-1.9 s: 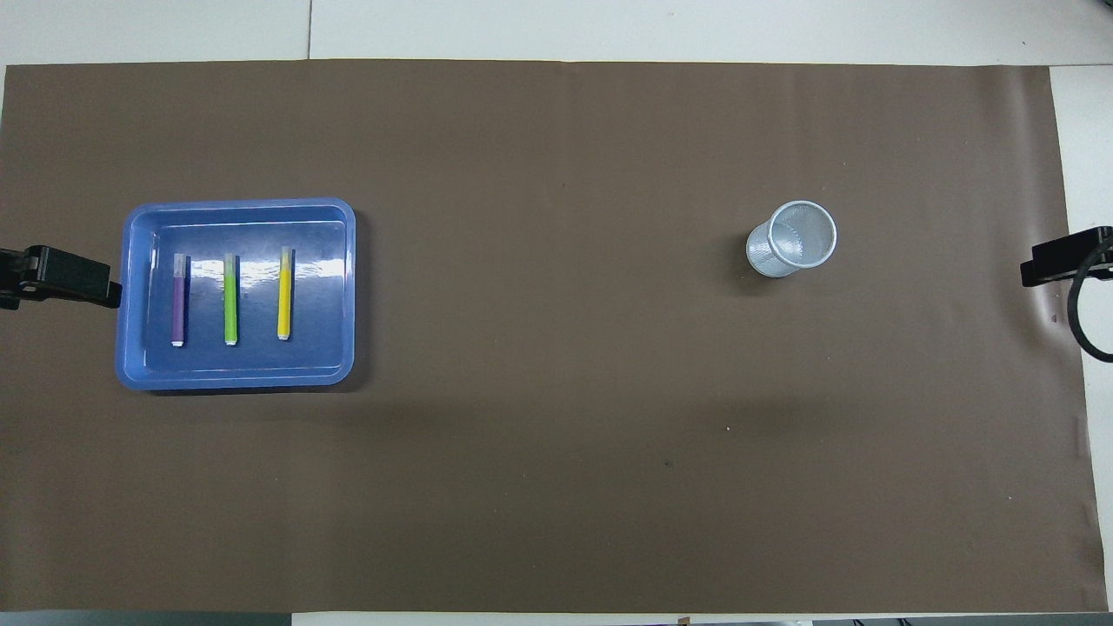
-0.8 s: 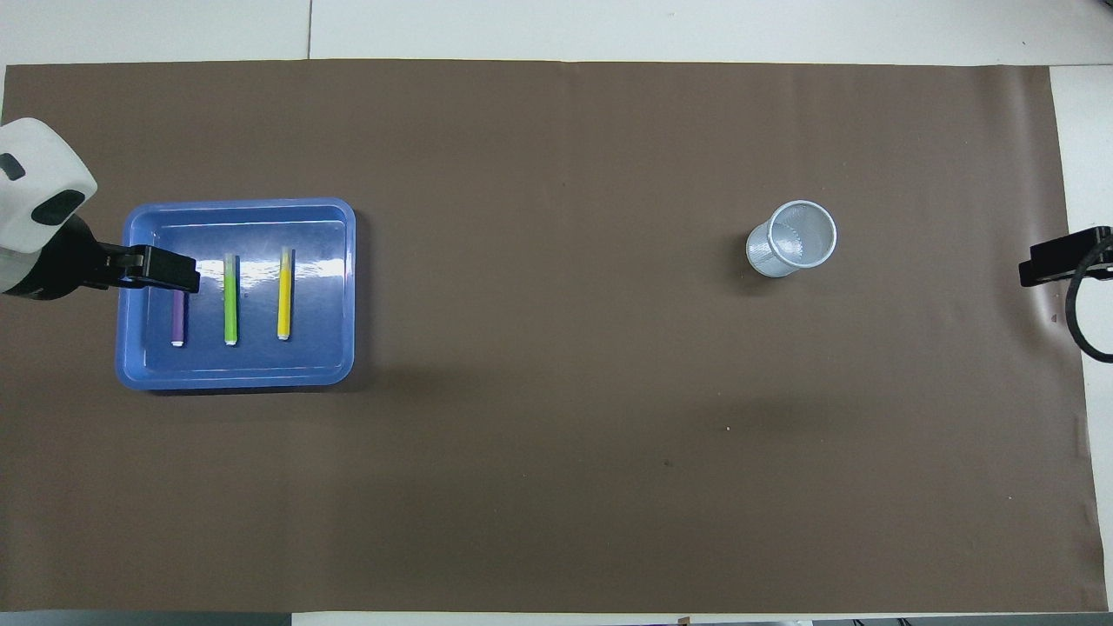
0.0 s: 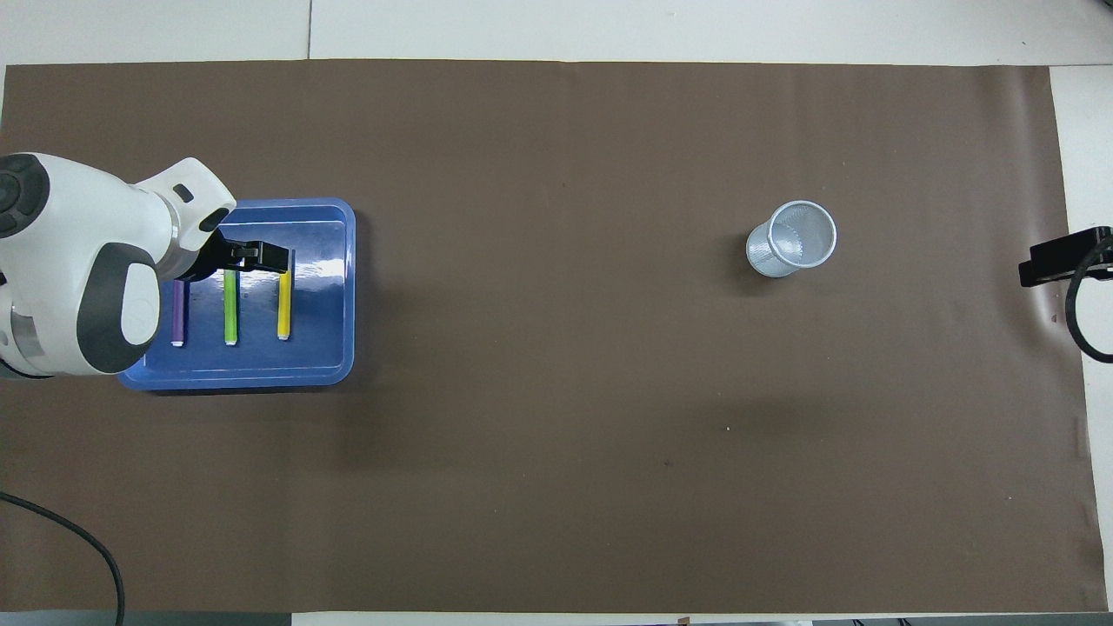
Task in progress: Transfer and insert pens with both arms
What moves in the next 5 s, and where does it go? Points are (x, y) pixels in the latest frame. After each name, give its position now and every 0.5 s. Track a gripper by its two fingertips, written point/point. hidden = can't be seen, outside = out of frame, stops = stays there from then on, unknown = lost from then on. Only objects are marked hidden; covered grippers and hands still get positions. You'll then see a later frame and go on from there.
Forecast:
yellow pen: (285, 294) (285, 294) (282, 293) (275, 287) (311, 273) (440, 255) (536, 251) (602, 254) (648, 260) (660, 264) (661, 264)
robot's left gripper: (279, 263)/(215, 262) (305, 278)/(248, 276) (296, 280)/(269, 279) (274, 269)/(264, 269) (305, 247)/(295, 253) (430, 236)/(423, 247) (524, 236)/(520, 250) (582, 240)/(579, 255) (636, 246)/(633, 260) stops
robot's right gripper: outside/(1029, 275) outside/(1029, 275) outside/(1029, 275) outside/(1029, 275) outside/(1029, 275) (1048, 281)/(961, 283) (882, 309)/(824, 297) (781, 307)/(743, 277) (712, 293)/(677, 260) (706, 288)/(678, 261) (699, 281)/(680, 263)

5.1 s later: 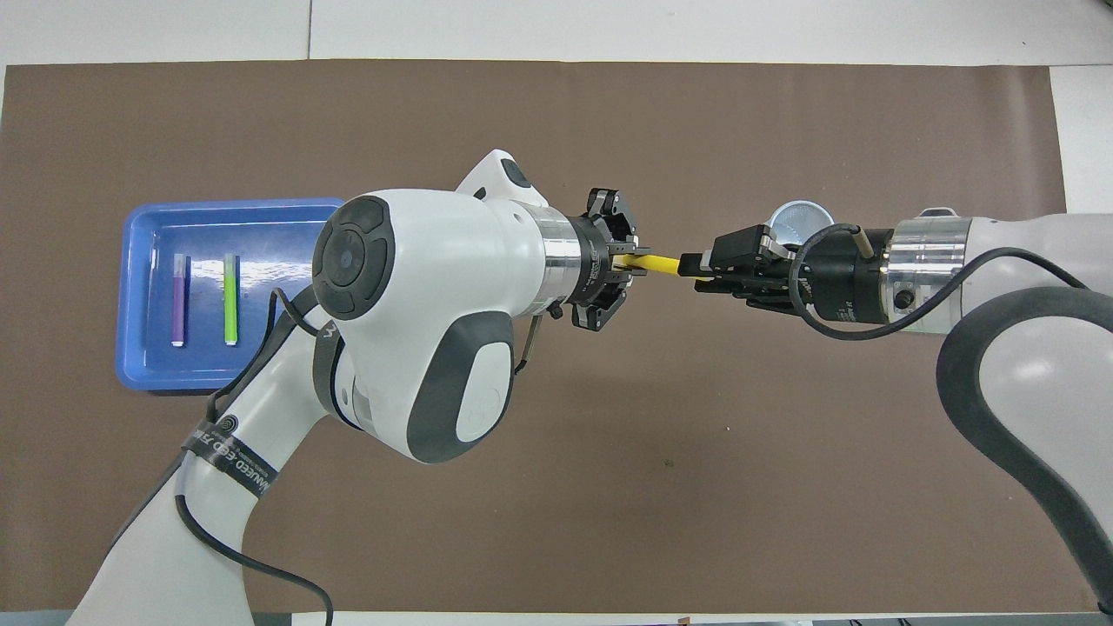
yellow pen: (661, 264) (664, 260) (692, 255) (822, 249) (834, 243) (822, 236) (821, 245) (811, 258) stops
green pen: (231, 299) (231, 299) (231, 299) hidden hidden (231, 299) (231, 299) (231, 299) (233, 299) (244, 299) (308, 270)
robot's left gripper: (639, 249)/(637, 264) (638, 243)/(636, 258) (630, 228)/(608, 288) (526, 208)/(484, 264) (362, 220)/(307, 246) (273, 256)/(211, 258) (246, 285)/(187, 282) (260, 283)/(206, 282) (240, 283)/(226, 283) (244, 281)/(233, 283) (294, 245)/(284, 252)
robot's right gripper: (698, 281)/(680, 263) (694, 271)/(687, 264) (729, 262)/(721, 255) (879, 252)/(865, 252) (897, 241)/(883, 244) (866, 221)/(852, 224) (850, 240)/(838, 244) (836, 250)/(824, 254) (832, 259)/(820, 264) (833, 253)/(821, 257) (853, 243)/(801, 262)

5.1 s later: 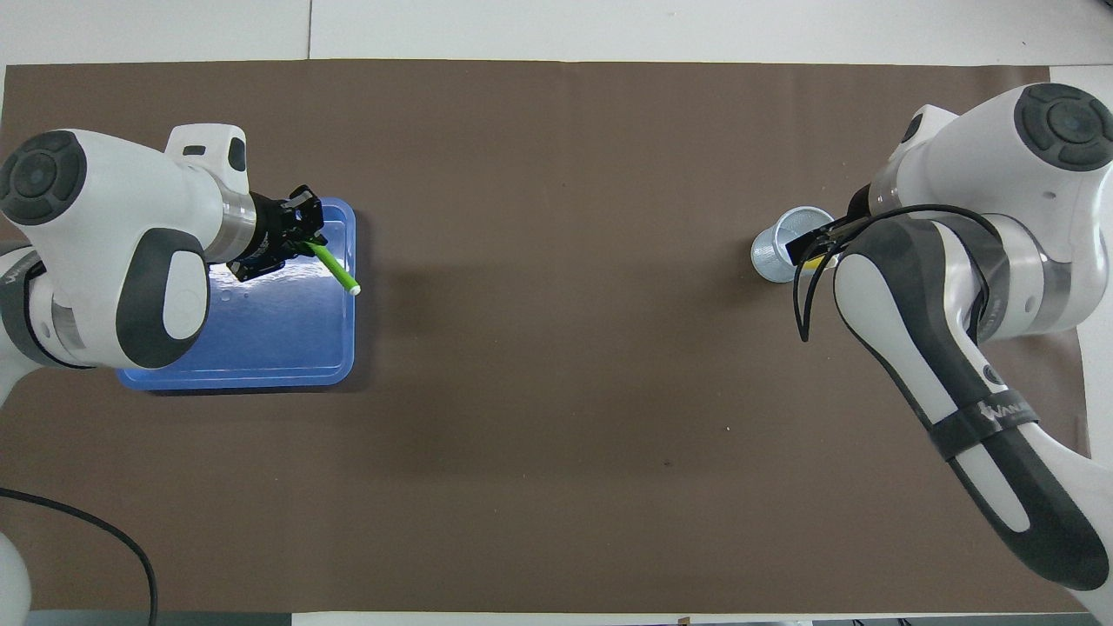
green pen: (327, 261) (437, 236) (533, 224) (604, 214) (602, 209) (602, 209) (602, 208) (624, 203) (747, 191) (817, 192) (824, 209)
robot's left gripper: (319, 237)/(311, 246) (425, 220)/(421, 233) (515, 211)/(514, 224) (580, 203)/(580, 217) (578, 197)/(578, 211) (578, 197)/(578, 211) (578, 197)/(579, 211) (575, 181)/(568, 237) (509, 206)/(471, 263) (371, 233)/(315, 258) (246, 251)/(184, 253)
robot's right gripper: (860, 232)/(797, 254) (796, 213)/(739, 217) (723, 196)/(692, 160) (645, 219)/(613, 189) (643, 218)/(617, 194) (630, 213)/(619, 202) (627, 211)/(620, 204) (646, 208)/(638, 202) (789, 181)/(776, 181) (845, 177)/(830, 182) (849, 204)/(835, 208)

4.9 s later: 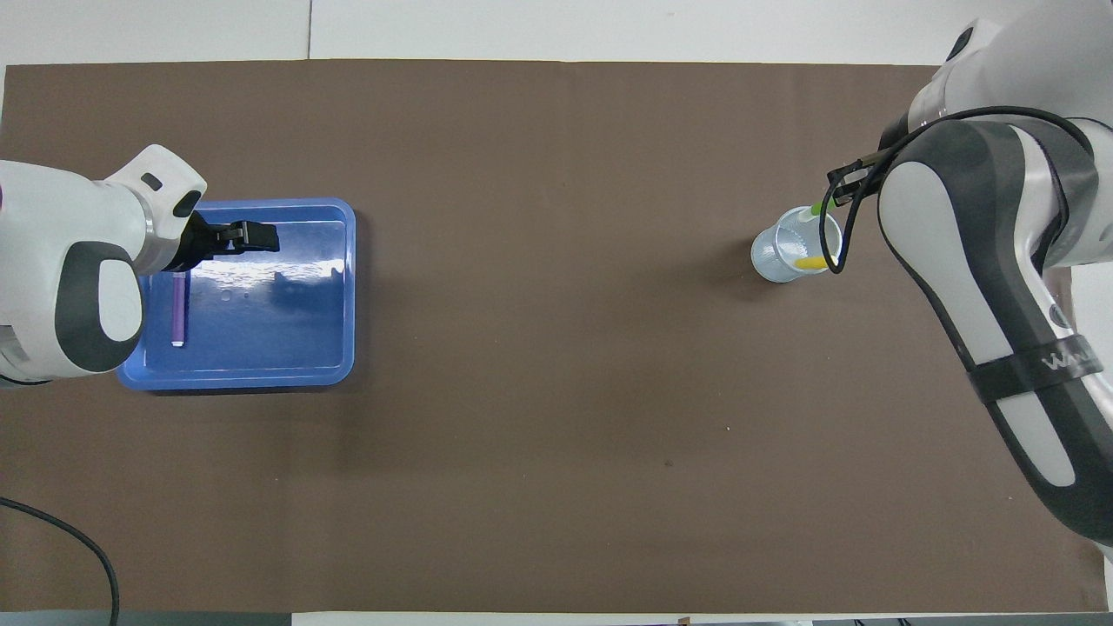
green pen: (824, 205) (824, 220) (813, 234) (809, 247) (808, 247) (803, 250) stops
purple pen: (179, 299) (179, 299) (179, 299) (180, 299) (192, 299) (234, 290) (358, 280) (494, 260) (565, 231) (595, 209) (600, 205)
robot's left gripper: (271, 242)/(209, 250) (216, 267)/(155, 265) (215, 282)/(157, 283) (204, 288)/(166, 288) (190, 287)/(179, 287) (215, 271)/(204, 275) (346, 255)/(337, 263) (484, 242)/(479, 254) (566, 218)/(564, 231) (574, 192)/(574, 206) (582, 192)/(582, 206)
robot's right gripper: (851, 193)/(838, 197) (853, 209)/(840, 214) (837, 225)/(825, 229) (829, 234)/(817, 238) (830, 232)/(814, 237) (857, 205)/(796, 225) (805, 201)/(747, 207) (722, 199)/(682, 168) (676, 198)/(640, 160) (660, 222)/(627, 192) (643, 211)/(616, 189)

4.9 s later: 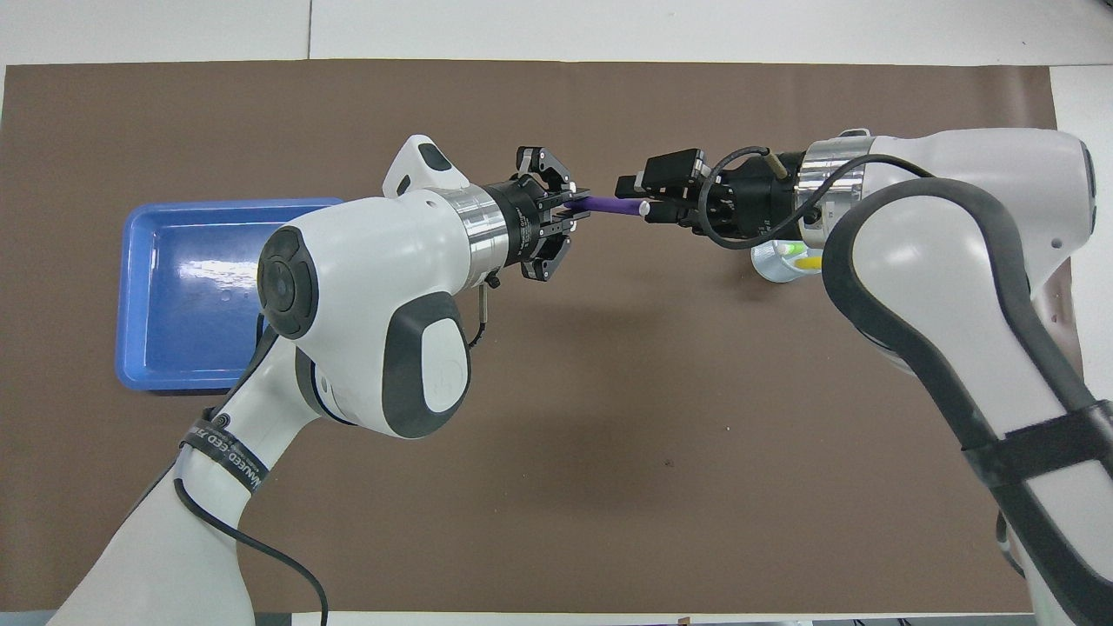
purple pen: (600, 205) (602, 205) (601, 203) (600, 202) (654, 202) (788, 203) (842, 207) (831, 222) (819, 236) (812, 242) (812, 245)
robot's left gripper: (580, 191)/(580, 205) (582, 192)/(582, 206) (582, 192)/(582, 206) (580, 189)/(581, 203) (575, 177)/(564, 240) (489, 202)/(448, 256) (366, 227)/(307, 255) (232, 253)/(161, 268) (147, 276)/(59, 286) (120, 289)/(28, 295) (100, 298)/(4, 304)
robot's right gripper: (647, 211)/(621, 188) (640, 212)/(615, 190) (635, 212)/(613, 193) (628, 207)/(619, 200) (681, 206)/(671, 201) (839, 183)/(825, 188) (869, 195)/(856, 201) (850, 216)/(837, 223) (837, 230)/(825, 236) (855, 219)/(815, 240) (949, 189)/(876, 227)

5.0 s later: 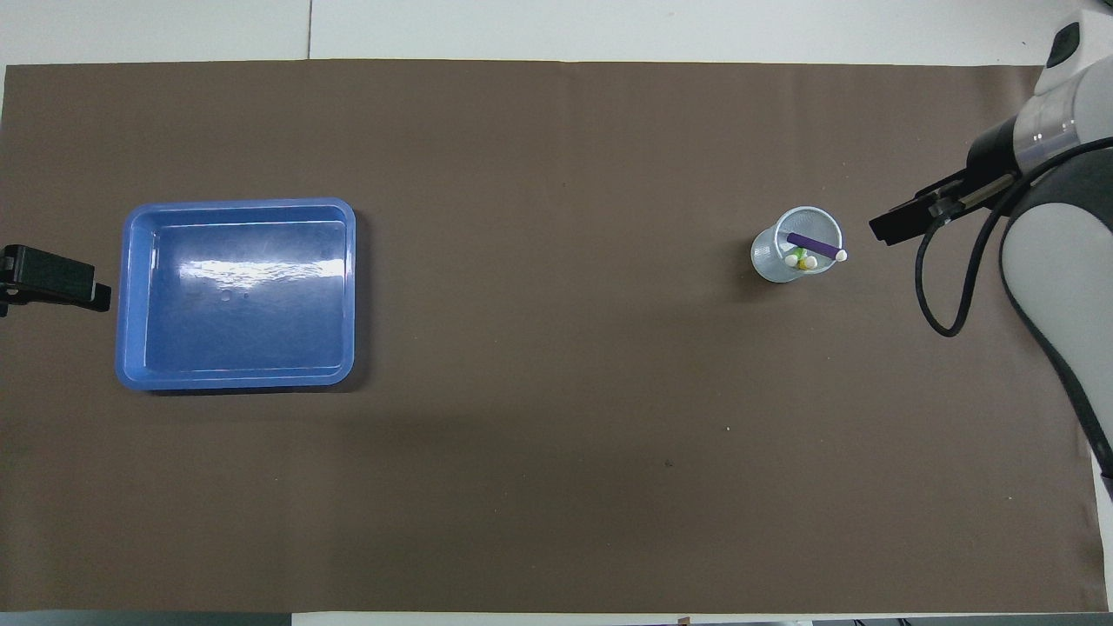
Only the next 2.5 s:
robot's left gripper: (100, 298)/(4, 304) (126, 304)/(29, 307) stops
robot's right gripper: (948, 189)/(875, 227) (1062, 210)/(973, 244) outside/(1018, 269) outside/(1023, 285) outside/(1025, 277) (1106, 272)/(1009, 278)

